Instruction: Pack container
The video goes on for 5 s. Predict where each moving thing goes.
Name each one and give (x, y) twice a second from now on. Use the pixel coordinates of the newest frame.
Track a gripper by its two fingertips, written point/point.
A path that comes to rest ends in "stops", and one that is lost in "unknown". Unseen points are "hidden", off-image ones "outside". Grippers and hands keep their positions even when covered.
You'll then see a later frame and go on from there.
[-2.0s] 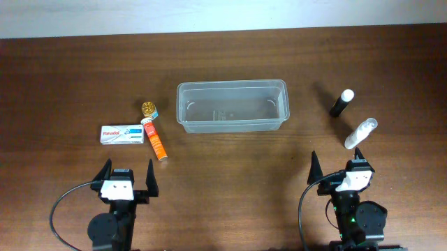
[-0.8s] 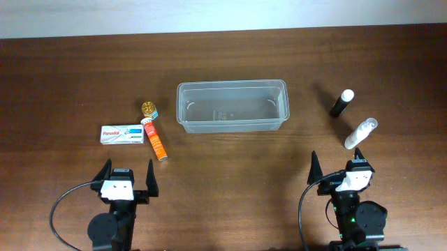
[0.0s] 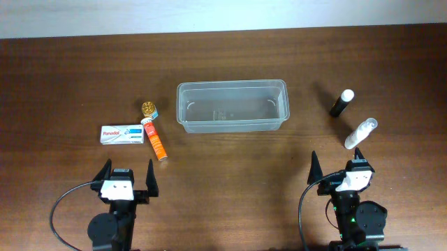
robot's right gripper: (314, 152)/(351, 150) (314, 152)/(351, 150) (314, 152)/(351, 150) (314, 152)/(351, 150) (314, 152)/(351, 150) (314, 152)/(351, 150) (314, 151)/(350, 149) (319, 142)/(356, 140) (321, 120)/(359, 120) (319, 110)/(358, 110) (327, 97)/(366, 101)

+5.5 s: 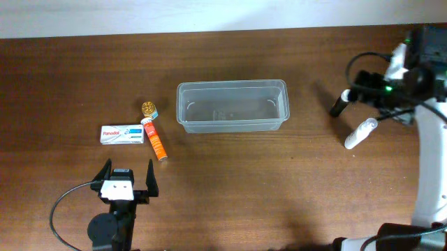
white spray bottle with clear cap: (361, 133) (361, 133) (361, 133) (361, 133) (361, 133) (361, 133) (361, 134) (357, 137) (328, 119) (299, 89) (286, 94)
robot's right gripper: (350, 95)/(386, 111) (373, 101)/(408, 121) (355, 122)/(386, 141) (356, 116)/(385, 133) (356, 117)/(379, 131) (357, 120)/(374, 131) (362, 123)/(369, 127) (357, 126)/(364, 130) (323, 107)/(330, 109) (292, 75)/(301, 74) (275, 78)/(283, 76)

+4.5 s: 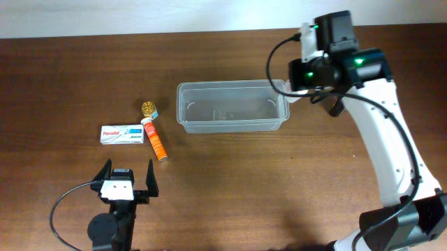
white spray bottle with clear cap: (299, 89) (286, 94) (275, 98) stops
robot's right gripper: (292, 75)/(301, 74) (275, 78)/(283, 76) (269, 87)/(277, 86) (266, 88)/(273, 88) (265, 88)/(276, 88) (262, 86)/(279, 85) (271, 63)/(294, 63) (345, 68)/(368, 78) (337, 85)/(358, 95) (334, 95)/(354, 104) (333, 95)/(352, 104)

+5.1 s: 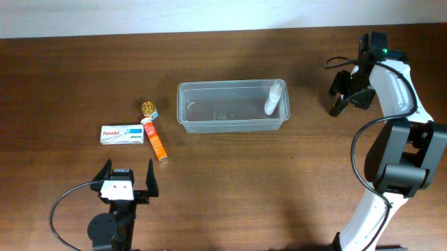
dark bottle with white cap: (342, 103) (342, 103) (342, 103) (344, 104) (346, 105) hidden hidden (263, 95) (260, 97) stops
robot's right gripper: (333, 95)/(352, 104) (335, 96)/(350, 102) (336, 102)/(346, 106) (338, 102)/(344, 105) (350, 83)/(357, 86) (301, 67)/(309, 68) (256, 85)/(264, 83) (254, 92)/(262, 91) (254, 94)/(261, 94) (255, 98)/(262, 98) (252, 97)/(267, 97)

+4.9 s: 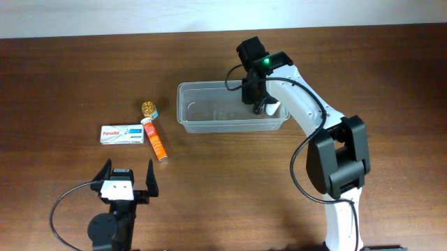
robot's left gripper: (112, 160)/(149, 161) (112, 160)/(149, 161) (112, 160)/(149, 161) (112, 160)/(149, 161) (112, 160)/(149, 161) (112, 160)/(149, 161) (112, 160)/(149, 161) (112, 160)/(149, 161) (107, 157)/(146, 157) (94, 144)/(135, 143) (123, 132)/(152, 128)
robot's right gripper: (252, 98)/(266, 98) (252, 89)/(268, 89) (240, 83)/(251, 81) (236, 102)/(246, 101) (243, 105)/(253, 103) (244, 104)/(255, 102) (237, 61)/(269, 56) (333, 43)/(371, 53) (360, 49)/(398, 63) stops

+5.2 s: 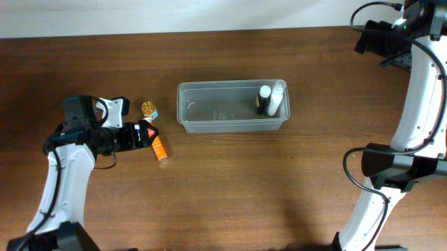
robot's left gripper: (131, 138)/(157, 132) (115, 132)/(145, 124) (97, 140)/(126, 121) (110, 145)/(132, 120) (108, 128)/(133, 108) (106, 101)/(137, 104) (106, 100)/(135, 115) (108, 98)/(130, 121) (115, 109)/(133, 132) (122, 120)/(136, 143) (125, 125)/(138, 147)

